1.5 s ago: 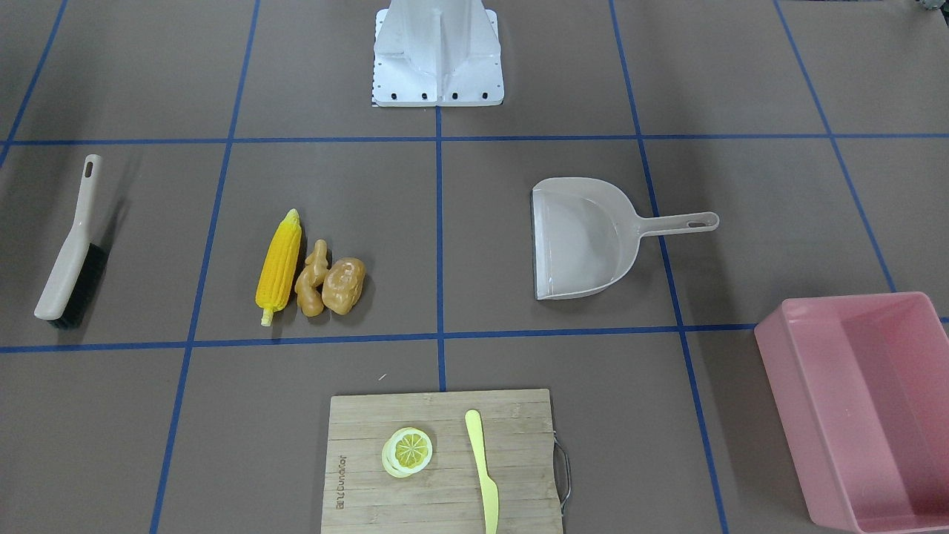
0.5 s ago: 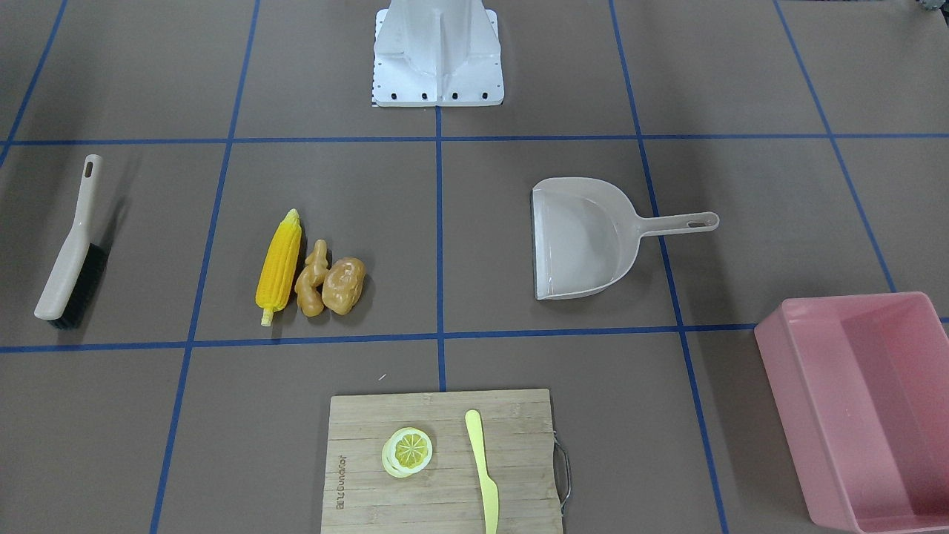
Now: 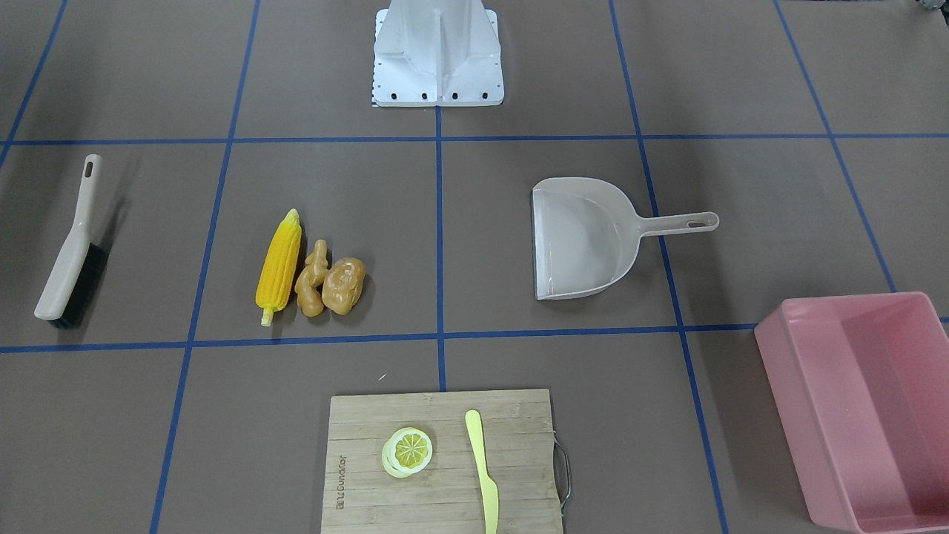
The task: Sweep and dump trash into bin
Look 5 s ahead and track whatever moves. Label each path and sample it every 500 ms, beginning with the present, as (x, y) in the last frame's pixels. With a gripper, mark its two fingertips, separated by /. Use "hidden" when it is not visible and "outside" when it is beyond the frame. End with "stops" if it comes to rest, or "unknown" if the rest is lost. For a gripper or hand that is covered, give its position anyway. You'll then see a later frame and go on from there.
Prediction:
robot's left gripper: outside outside outside/(924, 223) (924, 240)/(856, 202) (790, 244)/(748, 194) (743, 244)/(713, 192) (741, 243)/(715, 191) (711, 244)/(689, 196) (673, 245)/(656, 200) (672, 239)/(657, 196) (680, 238)/(664, 196)
robot's right gripper: outside outside outside outside (43, 179)/outside (93, 188)/(37, 186) (99, 190)/(43, 186) (109, 190)/(57, 187) (108, 190)/(75, 188) (102, 190)/(87, 189) (103, 187)/(88, 187)

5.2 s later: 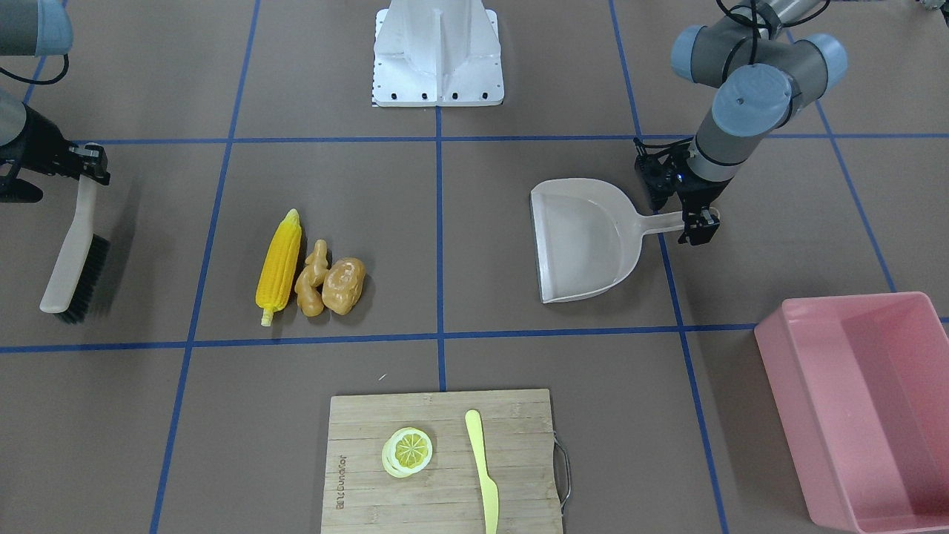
white hand brush: (79, 255) (87, 251) (97, 247) (111, 246) (130, 246) (170, 253) (202, 258) (210, 259) (220, 252) (230, 243) (240, 234)
white dustpan: (593, 237) (593, 237) (593, 238) (593, 238) (594, 239) (600, 240) (604, 242) (602, 247) (565, 260) (522, 274) (480, 288)
robot's left gripper: (682, 241)/(666, 200) (680, 246)/(664, 204) (674, 244)/(660, 204) (667, 237)/(659, 211) (671, 237)/(663, 212) (675, 234)/(669, 219) (687, 233)/(682, 218) (689, 226)/(682, 211) (662, 240)/(656, 224) (611, 270)/(607, 253) (575, 294)/(574, 277)
robot's right gripper: (108, 180)/(93, 180) (119, 168)/(104, 169) (113, 164)/(99, 169) (126, 164)/(114, 171) (149, 167)/(137, 171) (187, 178)/(176, 182) (225, 176)/(215, 180) (230, 178)/(219, 182) (230, 179)/(220, 182) (236, 176)/(225, 178) (257, 158)/(247, 160)

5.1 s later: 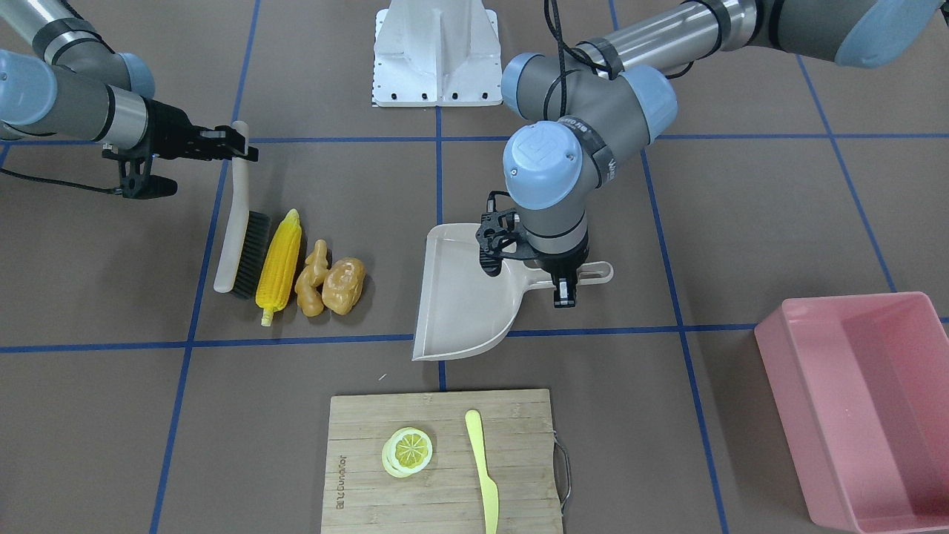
white hand brush: (242, 233) (257, 227) (272, 221) (279, 221) (271, 222) (264, 224) (257, 225) (279, 218) (288, 217) (297, 218) (310, 224)
white dustpan: (474, 289) (458, 288) (443, 287) (436, 282) (435, 280) (433, 278) (432, 276) stops
yellow corn cob: (279, 266) (290, 266) (300, 266) (307, 266) (309, 266) (312, 267) (314, 268) (314, 268) (318, 268) (324, 269) (333, 272)
ginger root: (311, 280) (319, 280) (327, 280) (335, 280) (337, 280) (339, 279) (341, 279) (340, 279) (347, 280) (355, 282) (361, 283)
brown potato: (344, 285) (351, 286) (358, 286) (366, 286) (368, 285) (369, 284) (371, 283) (369, 282) (388, 283) (409, 286) (427, 291)
robot's left gripper: (571, 297)/(570, 279) (548, 305)/(549, 288) (536, 302)/(536, 286) (528, 296)/(529, 279) (523, 291)/(523, 274) (522, 291)/(522, 274) stops
robot's right gripper: (259, 156)/(249, 158) (278, 147)/(268, 149) (289, 145)/(279, 147) (298, 145)/(287, 146) (302, 147)/(292, 149) (291, 146)/(281, 151) (273, 149)/(265, 155) (292, 149)/(284, 155) (301, 150)/(292, 156) (306, 150)/(297, 155) (323, 156)/(314, 162)

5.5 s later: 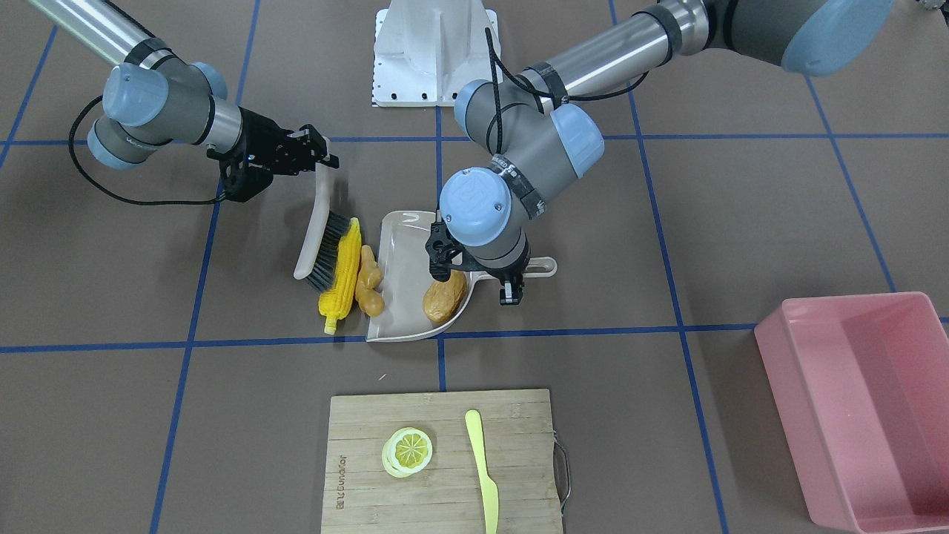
white hand brush: (322, 230) (306, 235) (289, 239) (269, 240) (262, 241) (272, 241) (282, 242) (295, 244) (312, 250) (330, 255) (341, 255)
yellow corn cob: (341, 274) (344, 281) (346, 285) (346, 285) (346, 285) (346, 285) (347, 285) (350, 285) (357, 287) (364, 289) (370, 291)
ginger root: (368, 283) (379, 293) (386, 299) (385, 296) (384, 295) (385, 294) (386, 294) (389, 294) (395, 296) (400, 298) (405, 298)
robot's right gripper: (341, 163)/(332, 169) (344, 165)/(335, 171) (298, 167)/(289, 172) (278, 168)/(270, 174) (279, 170)/(271, 176) (288, 170)/(280, 176) (300, 169)/(292, 174) (316, 172)/(308, 177) (339, 184)/(331, 189) (351, 186)/(342, 190) (366, 183)/(358, 188)

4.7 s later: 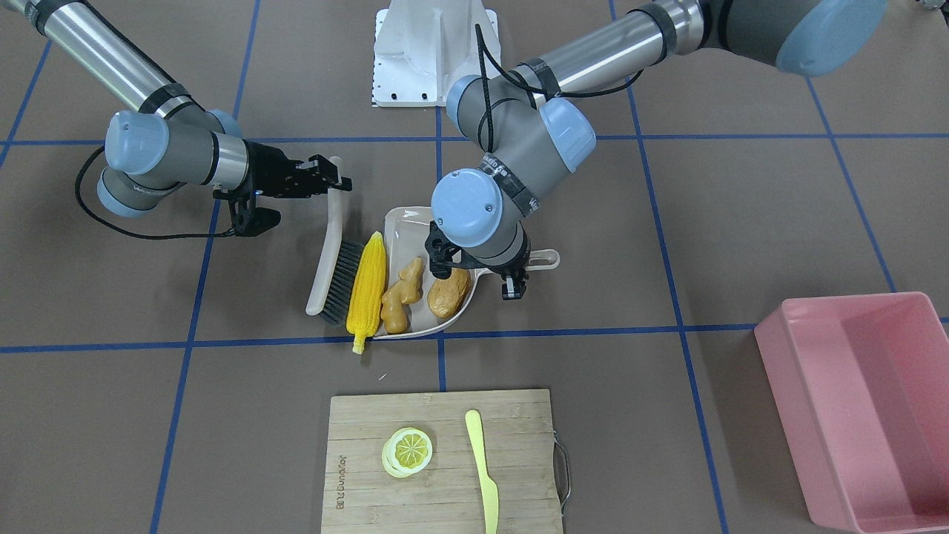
white hand brush: (335, 257) (343, 254) (351, 251) (318, 255) (291, 260) (286, 261) (309, 258) (333, 255) (351, 253) (366, 251) (379, 249)
yellow corn cob: (366, 289) (372, 292) (378, 295) (360, 284) (351, 280) (352, 279) (362, 281) (371, 283) (383, 283) (396, 283) (407, 283)
ginger root: (402, 298) (407, 298) (411, 298) (412, 296) (412, 295) (412, 295) (411, 294) (411, 293) (417, 291) (427, 289) (437, 287)
brown potato: (449, 292) (450, 292) (451, 291) (453, 290) (454, 289) (454, 289) (454, 288) (455, 287) (458, 283) (462, 278) (466, 272)
robot's right gripper: (354, 185)/(346, 190) (372, 182)/(364, 187) (382, 181)/(373, 186) (353, 183)/(344, 187) (311, 188)/(303, 193) (311, 189)/(304, 194) (338, 184)/(330, 189) (360, 184)/(352, 189) (379, 183)/(371, 187) (393, 183)/(384, 187) (408, 180)/(399, 184)

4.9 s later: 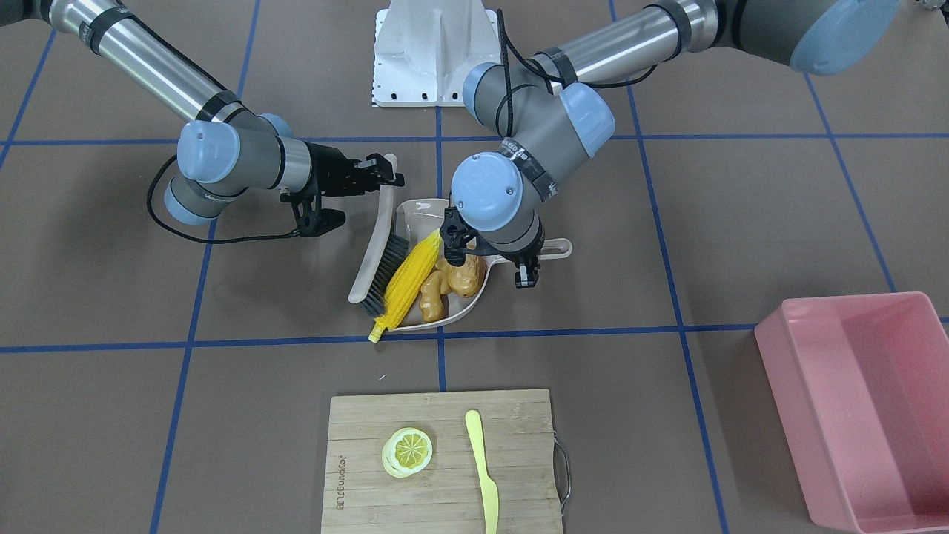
white hand brush: (378, 249) (381, 250) (384, 251) (378, 257) (368, 265) (333, 281) (297, 296) (242, 308) (187, 320) (147, 327) (152, 318)
white dustpan: (443, 263) (450, 259) (456, 257) (462, 255) (468, 253) (473, 252) (477, 251) (500, 244) (522, 237) (565, 230) (671, 223)
yellow corn cob: (406, 283) (412, 280) (417, 277) (420, 274) (424, 271) (430, 270) (436, 269) (459, 262) (482, 256) (528, 249) (643, 241)
ginger root: (436, 288) (441, 285) (445, 282) (449, 279) (453, 277) (459, 276) (465, 274) (490, 268) (515, 262) (562, 256) (678, 253)
brown potato: (466, 273) (471, 270) (476, 267) (482, 266) (487, 265) (493, 264) (498, 263) (523, 255) (549, 246) (594, 238) (703, 227)
robot's left gripper: (533, 267)/(533, 250) (539, 265)/(538, 248) (544, 263)/(544, 247) (548, 264)/(548, 248) (553, 265)/(553, 249) (558, 269)/(558, 253) (564, 267)/(564, 252) (572, 262)/(572, 246) (593, 260)/(591, 243) (651, 243)/(647, 226) (761, 236)/(755, 217)
robot's right gripper: (407, 180)/(397, 185) (413, 179)/(403, 184) (411, 182)/(401, 186) (408, 186)/(398, 190) (398, 191)/(388, 196) (377, 198)/(367, 202) (336, 211)/(326, 214) (281, 229)/(271, 232) (220, 241)/(211, 246) (201, 233)/(193, 244) (200, 225)/(192, 239)

